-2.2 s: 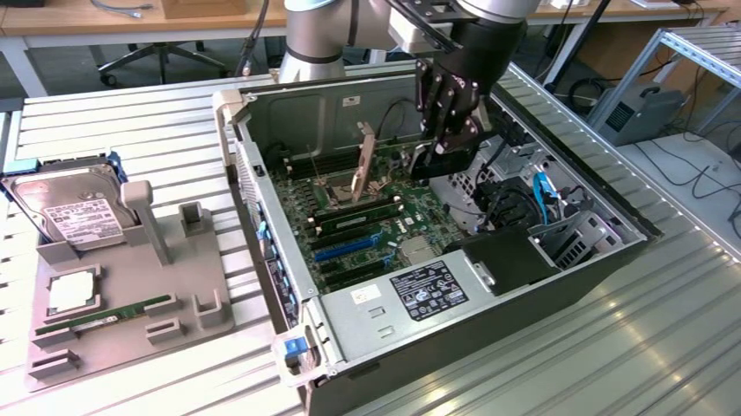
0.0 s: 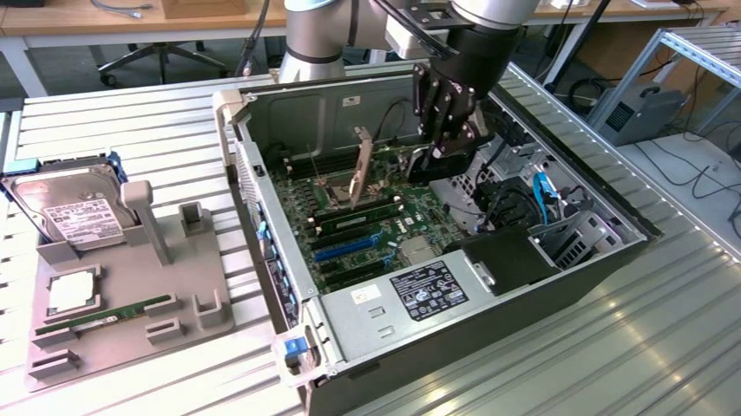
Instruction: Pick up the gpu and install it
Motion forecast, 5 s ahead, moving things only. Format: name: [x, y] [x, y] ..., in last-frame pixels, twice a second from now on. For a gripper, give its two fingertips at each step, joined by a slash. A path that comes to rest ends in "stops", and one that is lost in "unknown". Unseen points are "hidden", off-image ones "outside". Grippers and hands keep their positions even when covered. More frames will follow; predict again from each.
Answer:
graphics card: [417, 161] [417, 161] [416, 162] [415, 162] [415, 163] [414, 163] [413, 165] [410, 169] [406, 174] stops
gripper: [423, 155]/[429, 165] [422, 156]/[428, 166] [422, 156]/[428, 166] [421, 157]/[427, 167] [420, 158]/[427, 167] [420, 158]/[426, 168] [419, 159]/[426, 169] [415, 163]/[421, 173] [412, 167]/[418, 176] stops

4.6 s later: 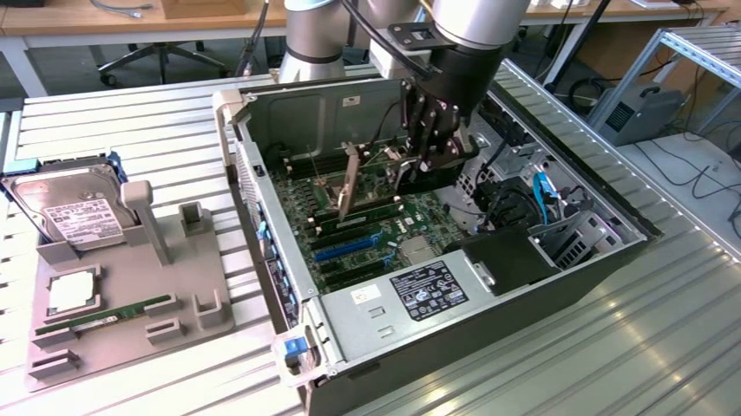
graphics card: [406, 174] [404, 176] [403, 178] [401, 179] [399, 180] [397, 182] [396, 183] stops
gripper: [411, 168]/[417, 178] [410, 170]/[416, 180] [409, 173]/[415, 182] [408, 174]/[414, 184] [406, 175]/[412, 185] [404, 176]/[410, 186] [402, 177]/[408, 187] stops

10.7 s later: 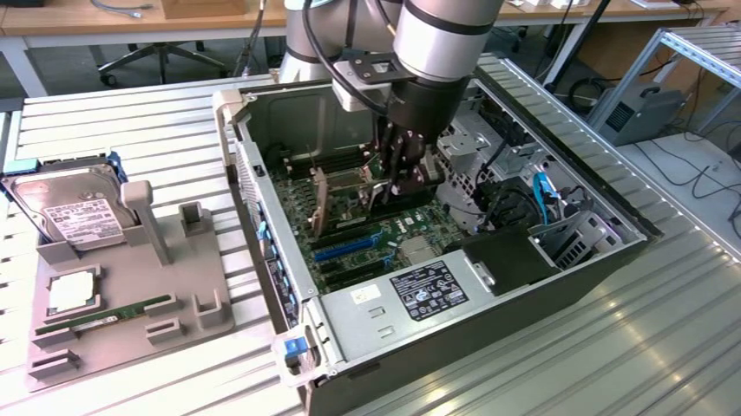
graphics card: [377, 195] [377, 195] [377, 196] [376, 198] [376, 198] [374, 199] [373, 201] [371, 203] [368, 205] [366, 208] [364, 210]
gripper: [385, 189]/[390, 199] [385, 190]/[390, 200] [385, 191]/[390, 201] [384, 192]/[390, 202] [384, 192]/[389, 202] [383, 193]/[388, 203] [382, 194]/[387, 205] [379, 196]/[385, 206] [378, 198]/[383, 208] [375, 201]/[380, 211] [374, 202]/[379, 213]

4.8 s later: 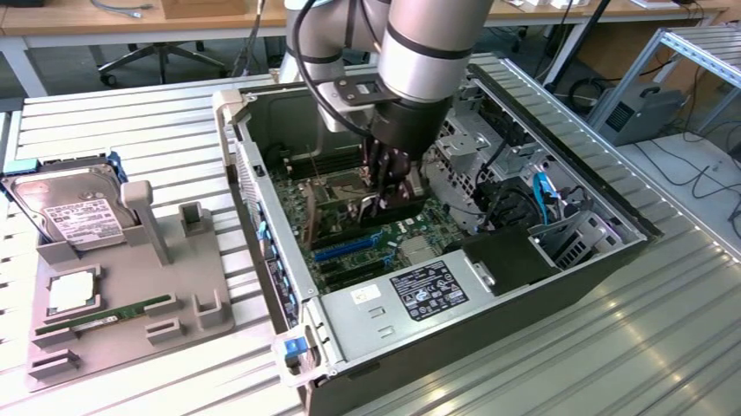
graphics card: [365, 209] [363, 211] [362, 212] [361, 213] [360, 214] [357, 216] [356, 217] [354, 218] [353, 220] stops
gripper: [374, 202]/[379, 212] [373, 203]/[378, 214] [371, 206]/[376, 216] [370, 208]/[375, 218] [369, 208]/[374, 219] [367, 210]/[372, 220] [365, 211]/[370, 221] [363, 211]/[368, 222] [361, 214]/[366, 224] stops

